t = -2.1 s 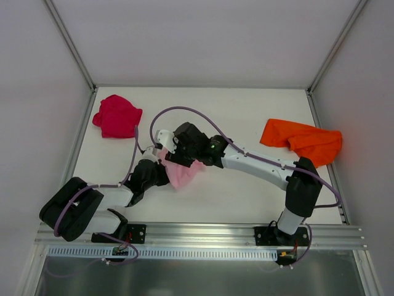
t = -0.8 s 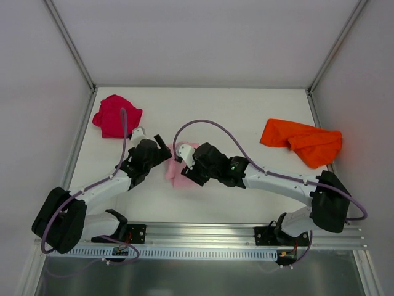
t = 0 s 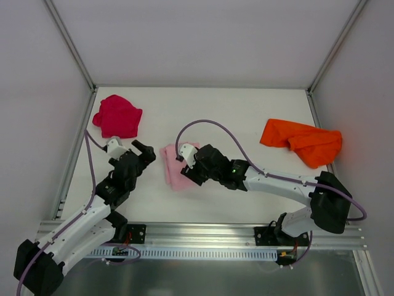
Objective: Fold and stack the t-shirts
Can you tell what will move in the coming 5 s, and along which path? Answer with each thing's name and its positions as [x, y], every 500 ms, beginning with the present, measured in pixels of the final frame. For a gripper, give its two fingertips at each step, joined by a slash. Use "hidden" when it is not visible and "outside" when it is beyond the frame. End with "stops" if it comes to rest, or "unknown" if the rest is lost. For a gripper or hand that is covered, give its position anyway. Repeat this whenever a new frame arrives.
pink t-shirt: [182, 165] [183, 165] [184, 165] [184, 164] [182, 161] [178, 161] [171, 162] [174, 161] [174, 161] [172, 159] [172, 158]
robot's left gripper: [136, 158]/[151, 147] [151, 156]/[167, 151] [173, 154]/[173, 154] [180, 161]/[181, 161] [178, 160]/[178, 160] [169, 160]/[170, 159] [167, 161]/[167, 161] [164, 162]/[164, 162] [162, 158]/[162, 158] [159, 148]/[177, 142] [156, 150]/[175, 145]
robot's right gripper: [189, 174]/[196, 163] [198, 164]/[206, 154] [207, 161]/[217, 154] [206, 162]/[216, 154] [202, 167]/[212, 158] [199, 171]/[199, 171] [181, 167]/[181, 167] [190, 157]/[190, 157] [198, 155]/[198, 155] [205, 159]/[205, 159] [202, 166]/[203, 165]

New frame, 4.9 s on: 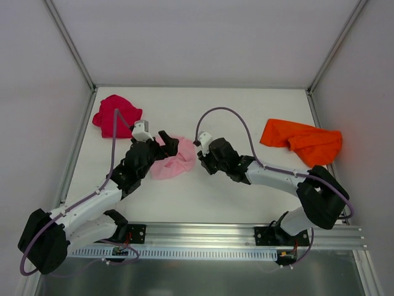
pink t-shirt: [172, 158] [172, 157] [172, 154] [177, 151] [183, 149] [184, 144] [174, 126] [164, 106] [155, 94] [133, 88] [119, 77]
robot's left gripper: [158, 143]/[177, 139] [144, 162]/[163, 155] [145, 164]/[163, 157] [158, 157]/[175, 151] [170, 157]/[177, 155] [174, 152]/[175, 151] [172, 112]/[173, 112] [162, 100]/[163, 100] [150, 70]/[151, 70] [126, 75]/[127, 75] [115, 67]/[116, 67]
robot's right gripper: [202, 164]/[203, 162] [202, 168]/[203, 167] [206, 167]/[208, 166] [211, 165]/[213, 164] [212, 163]/[214, 162] [213, 164]/[215, 162] [213, 168]/[214, 167] [213, 171]/[215, 169] [212, 177]/[213, 176] [212, 180]/[213, 179] [211, 182]/[212, 180]

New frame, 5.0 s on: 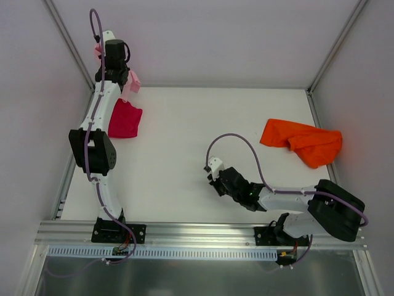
pink t-shirt: [119, 77] [111, 84] [101, 80] [103, 93] [125, 113] [137, 124] [141, 131] [141, 131] [141, 131] [139, 137] [137, 139]
robot's left gripper: [115, 67]/[116, 66] [108, 78]/[109, 77] [98, 77]/[99, 76] [97, 80]/[98, 79] [135, 121]/[136, 120] [140, 128]/[143, 125] [133, 138]/[146, 122] [134, 127]/[148, 113] [142, 132]/[156, 121] [128, 144]/[139, 129] [123, 144]/[135, 128]

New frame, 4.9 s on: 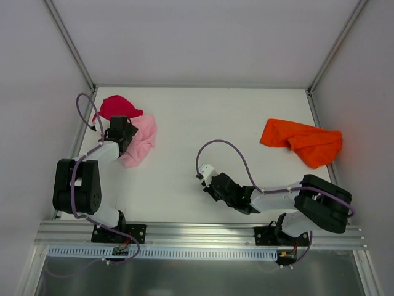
pink t-shirt: [137, 139] [141, 136] [140, 135] [140, 135] [140, 135] [140, 135] [142, 133] [143, 132] [144, 127] [141, 115] [134, 98]
robot's left gripper: [121, 146]/[132, 130] [133, 133]/[147, 120] [130, 132]/[143, 118] [134, 128]/[150, 116] [125, 143]/[140, 129] [122, 159]/[136, 143] [130, 157]/[143, 142] [138, 149]/[147, 137] [144, 145]/[145, 144] [142, 112]/[143, 111] [135, 93]/[136, 92]

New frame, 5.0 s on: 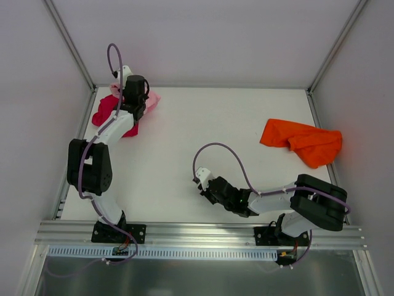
pink t-shirt: [136, 99] [104, 86] [92, 91] [95, 102] [110, 107] [123, 112] [125, 114] [125, 114] [124, 113] [119, 116] [116, 117]
robot's left gripper: [136, 94]/[137, 93] [106, 76]/[108, 76] [101, 81]/[102, 80] [96, 97]/[97, 96] [126, 106]/[127, 105] [129, 140]/[142, 125] [130, 128]/[145, 114] [150, 110]/[165, 104] [154, 114]/[170, 109] [127, 129]/[141, 116] [114, 131]/[126, 116]
robot's right gripper: [203, 190]/[204, 188] [201, 191]/[202, 189] [200, 191]/[201, 190] [199, 192]/[200, 191] [199, 192]/[200, 191] [197, 192]/[198, 190] stops

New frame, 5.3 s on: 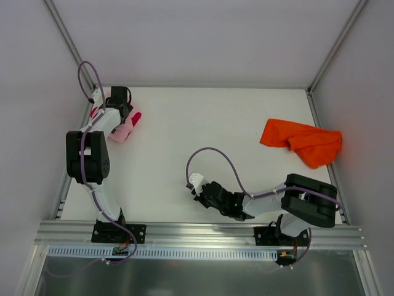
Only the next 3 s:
robot's left gripper: [111, 127]/[123, 112] [111, 120]/[124, 106] [115, 115]/[129, 101] [119, 107]/[136, 94] [151, 146]/[171, 141] [154, 159]/[173, 157] [157, 158]/[177, 157]
robot's right gripper: [195, 194]/[196, 192] [195, 194]/[196, 193] [194, 195]/[196, 193] [192, 193]/[207, 179] [202, 182]/[220, 171] [198, 163]/[217, 154] [204, 159]/[223, 150]

